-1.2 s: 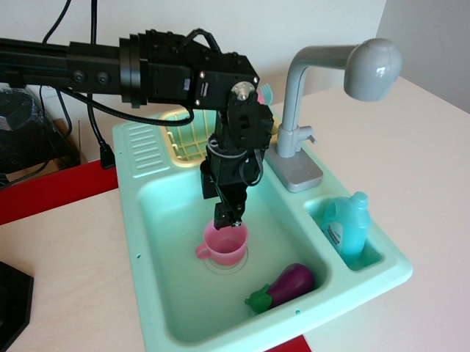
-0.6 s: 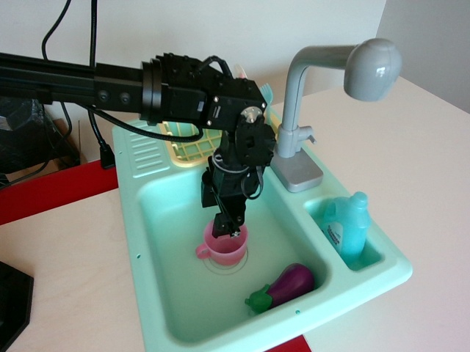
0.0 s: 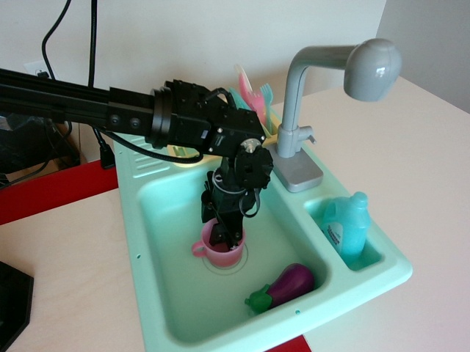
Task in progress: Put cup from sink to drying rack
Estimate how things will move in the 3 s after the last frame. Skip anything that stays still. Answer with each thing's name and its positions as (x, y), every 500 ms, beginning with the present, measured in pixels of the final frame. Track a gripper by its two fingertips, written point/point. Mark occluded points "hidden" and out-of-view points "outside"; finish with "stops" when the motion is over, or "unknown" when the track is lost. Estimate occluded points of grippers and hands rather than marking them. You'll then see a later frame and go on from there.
pink plastic cup: (221, 243) (217, 244) (209, 219) (201, 160) (202, 127) (210, 136) (208, 150)
black robot gripper: (213, 244)/(207, 223) (208, 243)/(205, 231) (200, 217)/(198, 211) (192, 161)/(190, 154) (195, 127)/(192, 121) (204, 134)/(201, 129) (204, 154)/(194, 143)

